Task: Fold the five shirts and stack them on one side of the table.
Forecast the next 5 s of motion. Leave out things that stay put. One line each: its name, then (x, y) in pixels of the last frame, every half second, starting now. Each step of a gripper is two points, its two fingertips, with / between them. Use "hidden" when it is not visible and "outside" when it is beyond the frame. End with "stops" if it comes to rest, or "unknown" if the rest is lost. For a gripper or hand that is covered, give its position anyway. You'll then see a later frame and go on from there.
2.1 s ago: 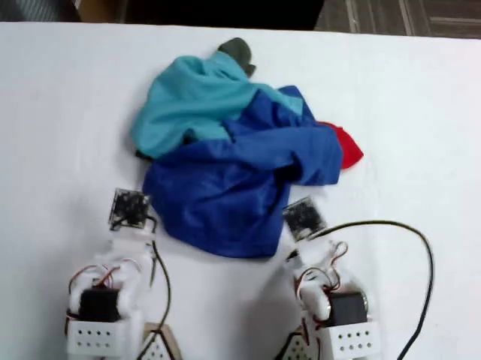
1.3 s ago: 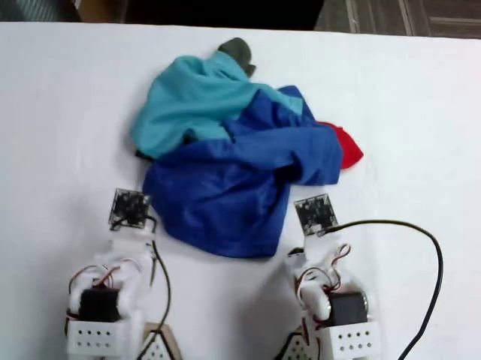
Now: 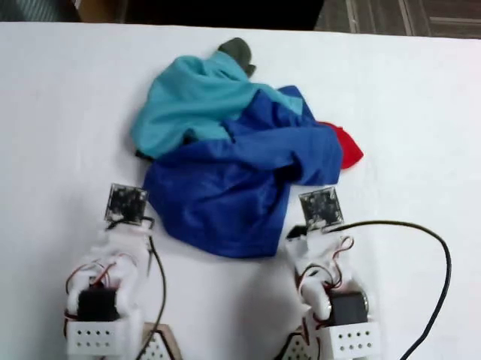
royal blue shirt: (240, 178) (240, 178) (240, 178) (240, 178) (220, 175) (187, 170) (129, 176) (64, 185) (60, 191) (60, 195) (73, 195)
teal shirt: (201, 103) (201, 103) (201, 103) (201, 103) (191, 99) (175, 92) (124, 98) (64, 109) (54, 112) (51, 119) (45, 120)
red shirt: (282, 154) (282, 154) (282, 154) hidden hidden (207, 154) (153, 162) (86, 173) (83, 176) (83, 180) (87, 175)
dark gray shirt: (214, 90) (214, 90) (214, 90) (214, 90) (212, 87) (208, 82) (162, 87) (105, 94) stops
left gripper: (128, 227)/(135, 228) (97, 199)/(105, 200) (88, 156)/(98, 157) (155, 140)/(172, 145) (152, 136)/(170, 142) (115, 135)/(124, 137) (69, 138)/(81, 137) (21, 141)/(39, 138) (71, 141)/(98, 137) (57, 180)/(73, 180) (122, 137)/(129, 137)
right gripper: (305, 228)/(312, 227) (317, 195)/(325, 193) (329, 169)/(337, 166) (335, 176)/(342, 173) stops

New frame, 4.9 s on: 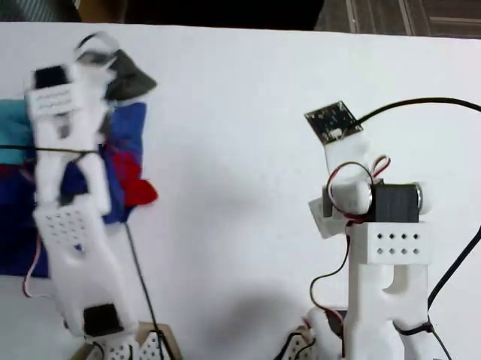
royal blue shirt: (60, 196) (124, 191) (184, 178) (180, 184) (175, 190) (158, 179) (121, 167) (107, 168) (105, 169) (117, 171) (231, 151)
red shirt: (79, 180) (120, 154) (165, 165) (160, 163) (155, 162) (127, 146) (87, 139) (76, 145) (75, 146) (75, 148) (80, 154)
left gripper: (98, 144)/(104, 144) (219, 107)/(225, 111) (201, 121)/(224, 135) (163, 143)/(182, 153) (125, 165)/(140, 172) (76, 133)/(85, 134) outside outside outside outside outside
right gripper: (337, 175)/(343, 172) (343, 189)/(350, 187) (346, 191)/(353, 189) (319, 192)/(326, 189) (292, 193)/(299, 188) (286, 193)/(293, 188) (283, 193)/(291, 187) (210, 175)/(227, 160) (180, 163)/(190, 154) (205, 135)/(212, 130) (320, 101)/(327, 99)

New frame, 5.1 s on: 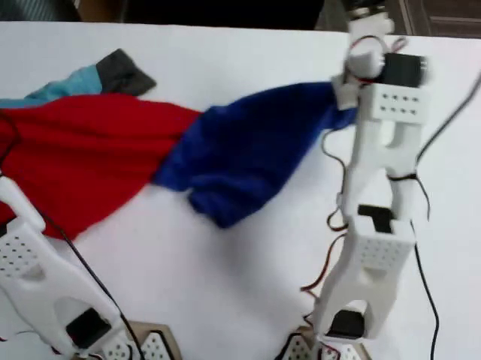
royal blue shirt: (259, 146) (271, 147) (279, 148) (282, 148) (282, 148) (282, 148) (282, 148) (282, 148) (281, 147) (271, 147) (242, 156)
teal shirt: (45, 124) (50, 121) (53, 120) (53, 120) (46, 123) (19, 137) stops
red shirt: (81, 156) (68, 155) (60, 155) (59, 159) (46, 166) (6, 172) (8, 177) stops
dark gray shirt: (105, 94) (105, 94) (105, 94) (105, 94) (86, 103) (11, 141) (12, 137) hidden hidden (12, 137) (12, 137)
left gripper: outside outside outside (56, 116)/(86, 107) (71, 146)/(81, 145) outside (15, 149)/(34, 141) (61, 132)/(93, 122) (45, 141)/(78, 131) (41, 143)/(73, 132) (38, 144)/(71, 133)
right gripper: (347, 94)/(354, 93) (347, 96)/(354, 95) (340, 97)/(353, 95) (327, 97)/(351, 92) (330, 97)/(353, 92) (311, 103)/(334, 96) (229, 135)/(251, 121) (184, 169)/(201, 154) (181, 163)/(189, 156) (166, 139)/(172, 134) (137, 135)/(144, 129)

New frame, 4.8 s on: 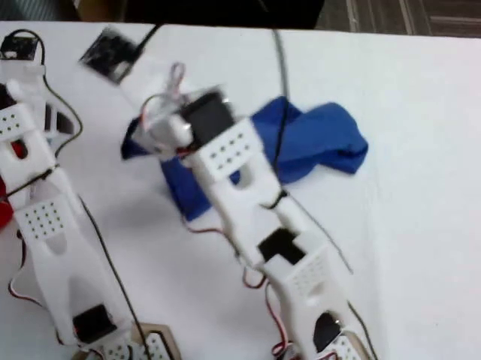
royal blue shirt: (248, 154) (233, 159) (229, 165) (229, 165) (227, 166) (228, 172) (229, 177) (238, 186) (251, 195) (254, 196) (248, 196)
left gripper: (41, 143)/(73, 132) (35, 146)/(68, 135) (102, 130)/(133, 128) (132, 157)/(162, 160) (144, 164)/(160, 165) (139, 164)/(151, 165) (135, 164)/(142, 166) (145, 150)/(170, 153) (156, 168)/(175, 172) (163, 177)/(172, 179) (143, 176)/(149, 177)
right gripper: (141, 129)/(147, 124) (132, 144)/(141, 137) (257, 109)/(281, 99) (271, 124)/(294, 117) (265, 132)/(273, 129) (275, 142)/(282, 139) (284, 152)/(291, 149) (289, 174)/(306, 166) (297, 162)/(317, 154) (300, 159)/(310, 155) (264, 157)/(271, 153)

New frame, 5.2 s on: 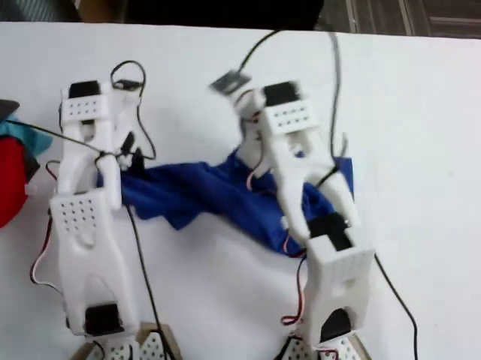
royal blue shirt: (244, 196) (244, 196) (244, 196) (244, 197) (244, 198) (244, 197) (244, 195) (248, 189) (257, 187) stops
left gripper: (132, 175)/(138, 175) (132, 175)/(138, 175) (132, 175)/(138, 175) (132, 175)/(138, 175) (132, 175)/(138, 175) (131, 174)/(137, 174) (129, 171)/(136, 171) (130, 165)/(137, 165) (140, 157)/(147, 159) (150, 150)/(156, 152) (153, 139)/(160, 141)
right gripper: (247, 156)/(253, 151) (222, 170)/(235, 161) (244, 183)/(262, 172) (222, 188)/(240, 175) (215, 195)/(224, 188) (230, 181)/(237, 176) (251, 161)/(258, 157) (314, 137)/(321, 134) (358, 134)/(365, 133) (364, 138)/(371, 137) (363, 142)/(369, 141)

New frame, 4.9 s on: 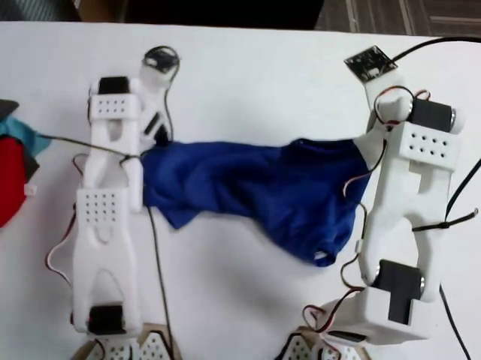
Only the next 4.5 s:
royal blue shirt: (259, 189) (252, 182) (230, 130) (217, 102) (245, 116) (296, 146) (347, 176) (333, 190) (327, 196) (327, 196)
left gripper: (156, 145)/(163, 146) (140, 116)/(146, 118) (86, 56)/(92, 56) (35, 23)/(42, 23) (24, 34)/(36, 33) (38, 60)/(60, 59) (53, 86)/(83, 84) (150, 139)/(173, 146) (206, 167)/(222, 174) (234, 177)/(242, 182)
right gripper: (363, 142)/(370, 141) (362, 142)/(368, 142) (362, 84)/(369, 82) (406, 40)/(414, 37) (436, 27)/(446, 23) (440, 29)/(450, 25) (443, 31)/(454, 26) (398, 63)/(406, 59) (390, 86)/(397, 83) (408, 104)/(414, 102)

